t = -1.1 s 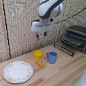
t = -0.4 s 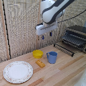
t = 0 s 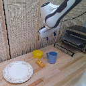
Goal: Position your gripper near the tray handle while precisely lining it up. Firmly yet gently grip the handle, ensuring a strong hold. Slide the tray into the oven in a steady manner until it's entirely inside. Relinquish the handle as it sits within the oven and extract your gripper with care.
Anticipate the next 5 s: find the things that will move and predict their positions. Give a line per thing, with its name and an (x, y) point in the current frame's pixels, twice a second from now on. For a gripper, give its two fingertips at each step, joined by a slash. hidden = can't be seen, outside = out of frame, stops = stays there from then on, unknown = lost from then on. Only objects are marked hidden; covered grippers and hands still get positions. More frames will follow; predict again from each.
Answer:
gray metal oven tray: (74, 39) (74, 39) (74, 39) (74, 39) (74, 39) (75, 39) (75, 39) (76, 39) (77, 38) (78, 38) (79, 38)
gripper: (54, 36)/(48, 39) (58, 36)/(52, 40) (62, 36)/(57, 41) (66, 37)/(62, 43) (70, 38)/(66, 43) (73, 39)/(68, 44) (73, 41)/(70, 44) (73, 41)/(71, 43) (75, 40)/(73, 42) (77, 39)/(76, 41) (78, 39)/(76, 41)

